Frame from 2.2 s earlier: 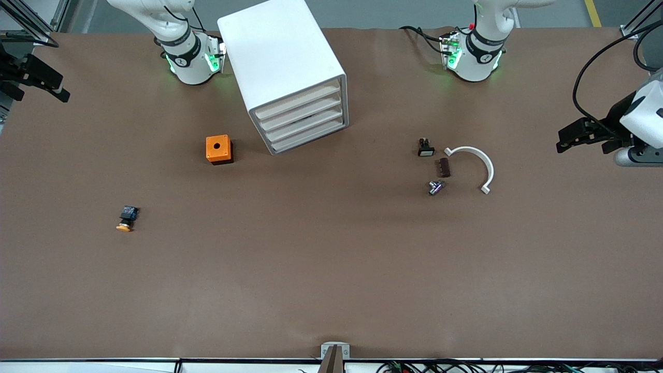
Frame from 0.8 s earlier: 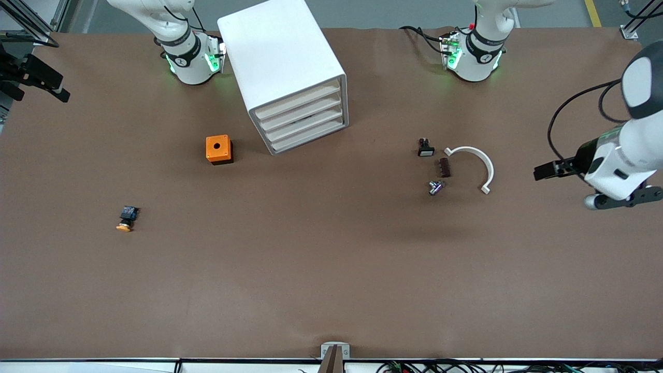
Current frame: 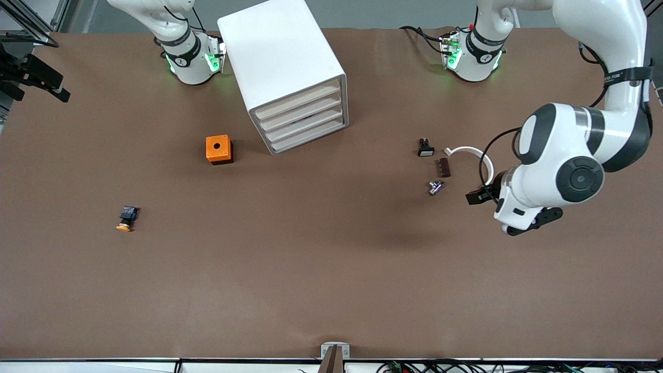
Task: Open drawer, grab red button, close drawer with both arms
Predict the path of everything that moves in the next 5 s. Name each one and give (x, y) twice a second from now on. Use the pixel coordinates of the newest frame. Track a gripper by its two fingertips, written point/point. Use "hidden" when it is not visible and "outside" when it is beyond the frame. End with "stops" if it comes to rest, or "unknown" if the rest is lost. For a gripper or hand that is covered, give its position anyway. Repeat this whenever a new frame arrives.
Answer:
robot's left gripper: (472, 196)/(503, 183) (443, 190)/(470, 171) (400, 174)/(421, 149) (386, 180)/(399, 152) (382, 174)/(388, 149) (367, 158)/(369, 136) (352, 146)/(353, 126) (336, 128)/(337, 115) (330, 120)/(330, 108) (324, 110)/(324, 99) (321, 101)/(321, 94)

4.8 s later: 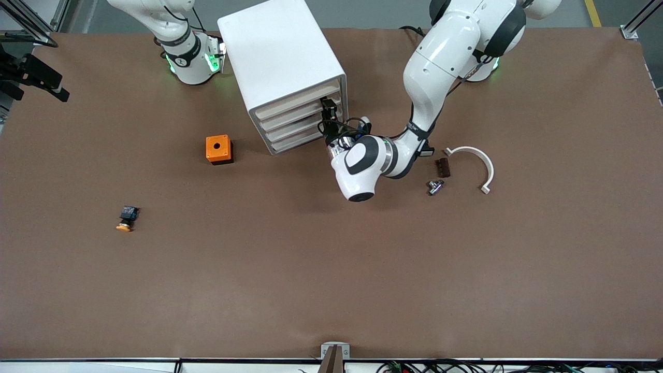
white drawer: (286, 79) (289, 86) (293, 93) (305, 115) (309, 125) (314, 134) stops
red push button with black body: hidden hidden (300, 110) (311, 131) (316, 141) (321, 150) stops
robot's left gripper: (321, 104)/(321, 95) (321, 98)/(321, 96) (326, 106)/(326, 105) (337, 129)/(337, 128) (348, 150)/(348, 148) (349, 156)/(349, 145) (349, 168)/(354, 147) (362, 183)/(372, 157) (372, 192)/(388, 167) (385, 216)/(404, 193) (387, 230)/(409, 209)
robot's right gripper: (23, 97)/(66, 98) (25, 96)/(67, 98) (25, 96)/(67, 97) (23, 96)/(66, 97) (23, 97)/(66, 98) (41, 127)/(81, 129) (46, 153)/(85, 156) (88, 145)/(121, 159) (205, 133)/(231, 154) (285, 127)/(306, 149) (305, 135)/(324, 157)

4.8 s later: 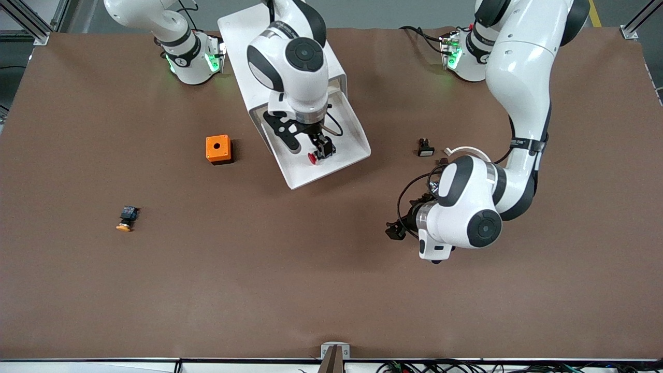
red push button with black body: (322, 152) (322, 152) (322, 152) (322, 152) (322, 152) (322, 152) (322, 153) (324, 154) (292, 170) (229, 200) (166, 229)
robot's left gripper: (389, 225)/(410, 204) (390, 240)/(413, 221) (391, 248)/(414, 229) (394, 249)/(418, 230) (390, 246)/(416, 229) (388, 241)/(414, 225) (387, 240)/(412, 223) (392, 243)/(417, 226) (386, 240)/(411, 223) (361, 223)/(388, 209) (337, 204)/(365, 193)
robot's right gripper: (301, 131)/(320, 153) (310, 139)/(329, 161) (313, 140)/(332, 161) (315, 140)/(334, 161) (317, 140)/(335, 162) (316, 141)/(335, 162) (319, 145)/(333, 160) (323, 149)/(331, 158) (300, 155)/(310, 165) (200, 197)/(213, 204) (158, 228)/(170, 230)

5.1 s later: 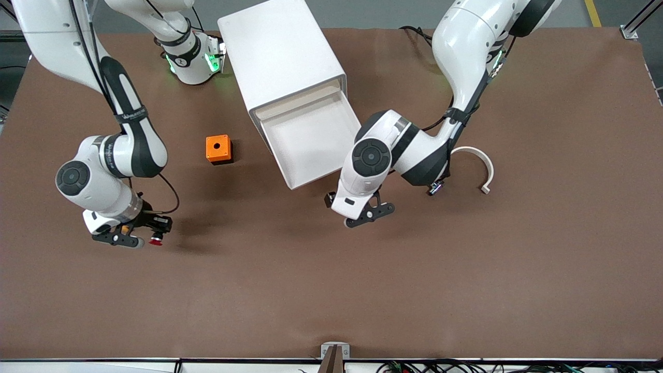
white drawer: (315, 137) (313, 134) (308, 125) (300, 108) (293, 94) (288, 83) stops
red push button with black body: (157, 233) (154, 225) (152, 220) (155, 218) stops
robot's left gripper: (335, 202)/(363, 192) (320, 188)/(348, 180) (306, 174)/(335, 168) (294, 158)/(322, 153) (287, 146)/(315, 142) (278, 134)/(305, 129) (274, 128)/(301, 123) (274, 129)/(301, 124) (281, 151)/(310, 144) (331, 187)/(359, 173) (396, 204)/(422, 185)
robot's right gripper: (154, 227)/(166, 229) (144, 220)/(156, 222) (149, 213)/(160, 214) (149, 212)/(161, 214) (110, 202)/(139, 205) (53, 169)/(90, 173) (42, 161)/(81, 164) (38, 158)/(76, 162) (26, 157)/(67, 162) (16, 144)/(56, 150) (2, 126)/(46, 130)

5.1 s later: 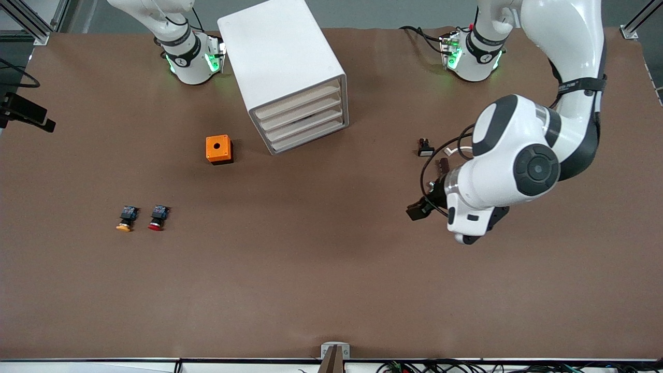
robot's left gripper: (410, 209)/(436, 188) (435, 218)/(459, 195) (453, 211)/(482, 199) (472, 196)/(504, 190) (506, 173)/(539, 172) (553, 156)/(590, 155) (564, 152)/(603, 151) (567, 152)/(607, 151) (564, 152)/(604, 152) stops
robot's right gripper: (7, 124)/(51, 128) (20, 120)/(62, 122) (30, 106)/(70, 108) (22, 111)/(64, 113) (17, 113)/(61, 113) (14, 113)/(59, 114) (15, 111)/(58, 115) (16, 110)/(59, 114) (18, 109)/(61, 112) stops

